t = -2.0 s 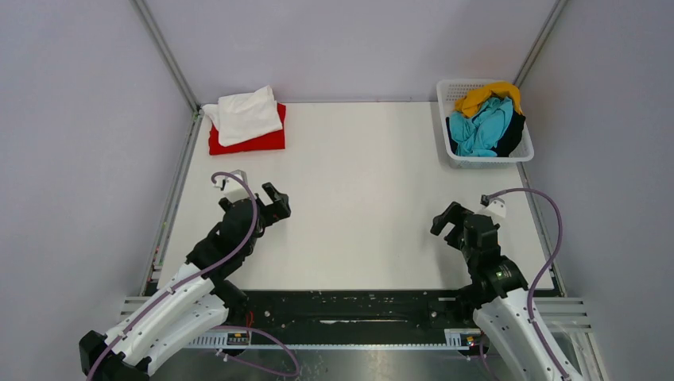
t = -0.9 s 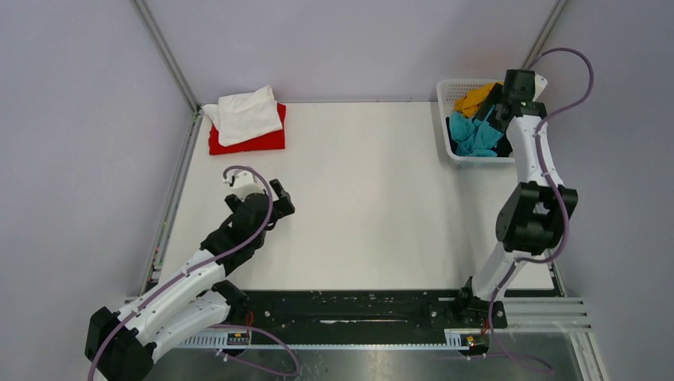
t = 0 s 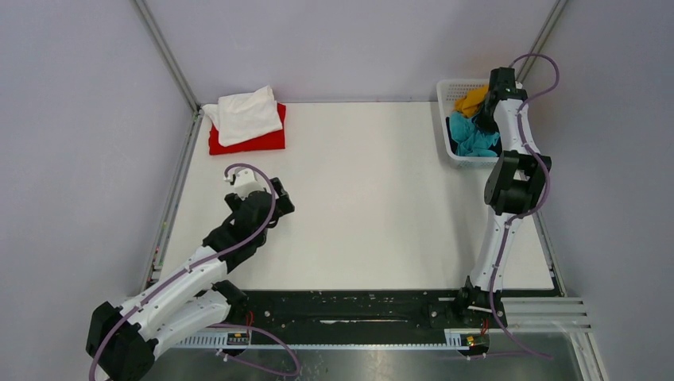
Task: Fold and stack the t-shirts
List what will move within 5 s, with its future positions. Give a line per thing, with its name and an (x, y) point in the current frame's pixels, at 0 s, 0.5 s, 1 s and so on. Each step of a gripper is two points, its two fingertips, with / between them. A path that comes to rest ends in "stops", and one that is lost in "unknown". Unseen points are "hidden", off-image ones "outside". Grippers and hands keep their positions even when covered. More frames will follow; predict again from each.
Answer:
teal t-shirt: (479, 129) (490, 114) (426, 140) (353, 195) (374, 218) (375, 219) (376, 218) (371, 211) (343, 194) (331, 165) (365, 98)
robot's left gripper: (256, 203)/(285, 193) (253, 202)/(282, 190) (252, 202)/(280, 190) (246, 212)/(272, 197) (275, 232)/(302, 224) (302, 230)/(321, 227) (324, 224)/(324, 224) (314, 195)/(314, 195) (233, 120)/(234, 120) (246, 38)/(247, 38) (252, 28)/(252, 28)
robot's right gripper: (485, 132)/(486, 133) (513, 86)/(513, 86) (442, 59)/(442, 59) (398, 167)/(399, 167) (423, 203)/(452, 214) (427, 250)/(452, 264) (421, 251)/(424, 253) (437, 215)/(437, 215) (466, 174)/(466, 174) (444, 126)/(444, 126) (454, 70)/(454, 70)

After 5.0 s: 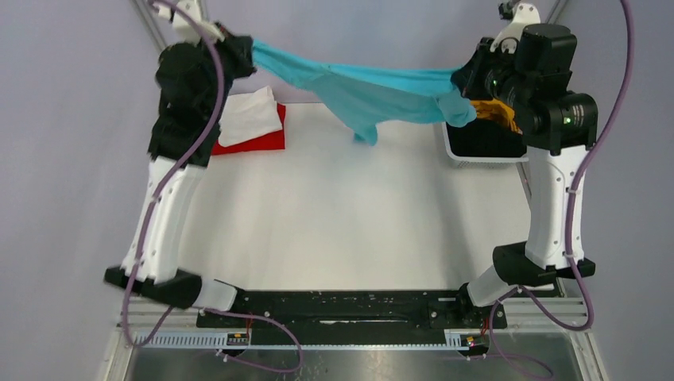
teal t-shirt: (369, 92) (351, 179) (351, 205) (351, 205) (354, 204) stops
robot's left gripper: (246, 36)/(247, 36) (237, 210)/(243, 204) (233, 205)/(256, 184) (278, 208)/(303, 196) (289, 218)/(312, 205) (283, 244)/(309, 232) (269, 245)/(296, 231) (260, 275)/(282, 260) (275, 271)/(279, 269) (283, 263)/(284, 263) (285, 267)/(286, 267)
robot's right gripper: (454, 75)/(454, 75) (406, 227)/(434, 227) (406, 229)/(434, 234) (393, 216)/(420, 222) (380, 188)/(406, 192) (371, 164)/(395, 167) (388, 171)/(416, 175) (403, 191)/(430, 201) (412, 192)/(438, 204) (434, 229)/(460, 245) (440, 247)/(452, 257)

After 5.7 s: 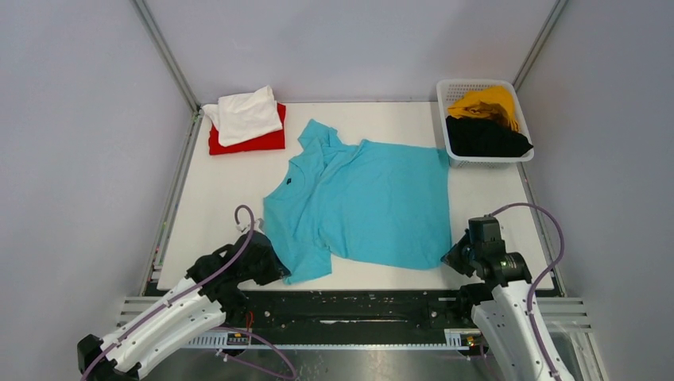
teal t-shirt: (358, 204) (361, 210) (364, 207) (365, 197) (363, 192) (363, 192) (363, 192) (363, 193) (358, 203) (353, 212) (350, 218)
robot's left gripper: (288, 273)/(288, 273) (284, 276)/(285, 276) (305, 246)/(305, 246) (299, 196)/(300, 195) (296, 176)/(296, 176) (284, 172)/(309, 161) (256, 214)/(279, 201) (275, 210)/(276, 210) (260, 233)/(261, 233) (252, 250)/(253, 249) (237, 256)/(254, 230)
robot's right gripper: (443, 259)/(443, 259) (449, 264)/(449, 264) (441, 258)/(441, 258) (440, 228)/(440, 228) (452, 215)/(453, 216) (445, 191)/(469, 209) (445, 227)/(468, 244) (446, 234)/(448, 235) (453, 248)/(453, 248) (450, 254)/(456, 259) (450, 223)/(475, 243)

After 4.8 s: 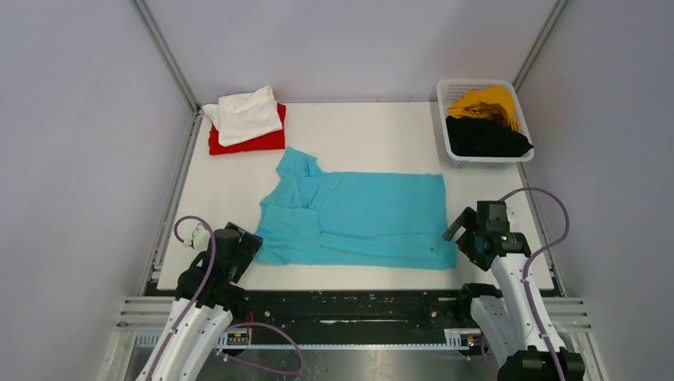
robot's left gripper: (243, 263)/(259, 239) (258, 191)/(284, 175) (283, 152)/(309, 148) (283, 154)/(304, 152) (293, 156)/(294, 156) (292, 160)/(293, 160) (294, 162)/(294, 162) (294, 162)/(295, 162) (295, 161)/(296, 161) (295, 163)/(296, 163) (300, 172)/(300, 172)
robot's right gripper: (446, 237)/(471, 258) (441, 205)/(465, 223) (436, 202)/(459, 219) (439, 203)/(464, 219) (440, 204)/(464, 219) (422, 162)/(445, 168) (412, 172)/(433, 165) (424, 180)/(437, 169) (426, 180)/(435, 169) (433, 179)/(433, 178) (427, 190)/(427, 190)

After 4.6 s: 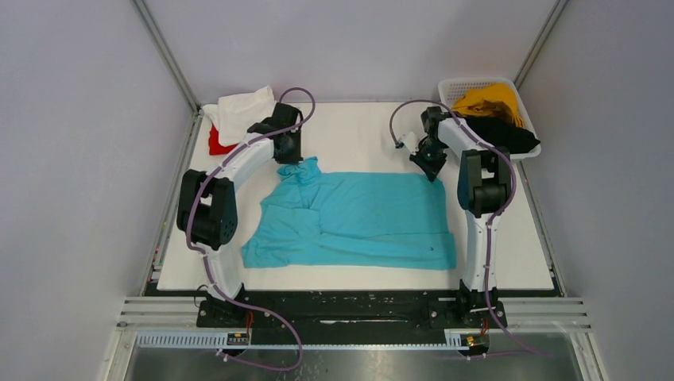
teal t-shirt: (350, 219) (350, 222) (351, 231) (351, 235) (351, 236) (351, 236) (354, 228) (361, 209) (363, 201) stops
robot's left gripper: (296, 162)/(297, 162) (302, 178)/(303, 178) (285, 203)/(286, 203) (273, 209)/(274, 209) (262, 245)/(270, 242) (261, 226)/(289, 214) (288, 232)/(311, 218) (319, 164)/(338, 148) (356, 140)/(371, 123) (354, 139)/(368, 122) (329, 175)/(352, 172)
robot's right gripper: (431, 180)/(431, 180) (426, 192)/(426, 192) (436, 210)/(436, 210) (444, 206)/(444, 206) (441, 234)/(459, 216) (440, 205)/(473, 197) (395, 214)/(421, 217) (377, 225)/(402, 231) (342, 269)/(367, 265) (346, 266)/(371, 258) (387, 251)/(414, 252)

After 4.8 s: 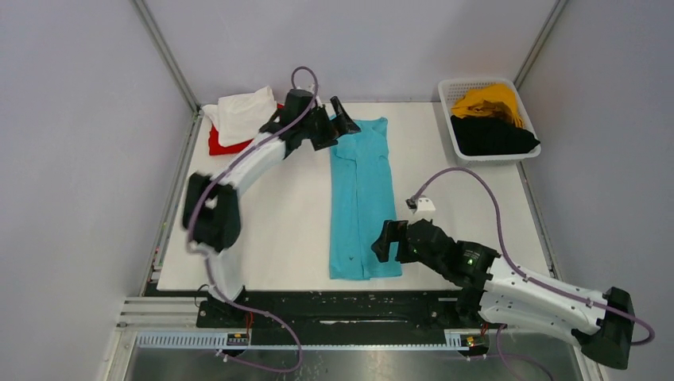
teal t-shirt: (361, 197) (361, 197) (361, 200) (360, 205) (360, 202) (358, 182) (358, 174) stops
robot's left gripper: (338, 141)/(360, 129) (310, 256)/(335, 255) (327, 270)/(338, 269) (333, 279)/(334, 279) (342, 258)/(343, 258) (335, 202)/(335, 202) (334, 175)/(335, 174) (314, 170)/(336, 158) (313, 214)/(336, 205) (331, 216)/(337, 214) (327, 219)/(331, 218)
robot's right gripper: (373, 245)/(400, 243) (388, 258)/(412, 260) (391, 269)/(401, 269) (391, 281)/(392, 281) (382, 267)/(383, 267) (383, 214)/(384, 214) (383, 185)/(385, 186) (375, 164)/(395, 171) (377, 218)/(397, 222) (383, 227)/(395, 230) (386, 224)/(395, 227)

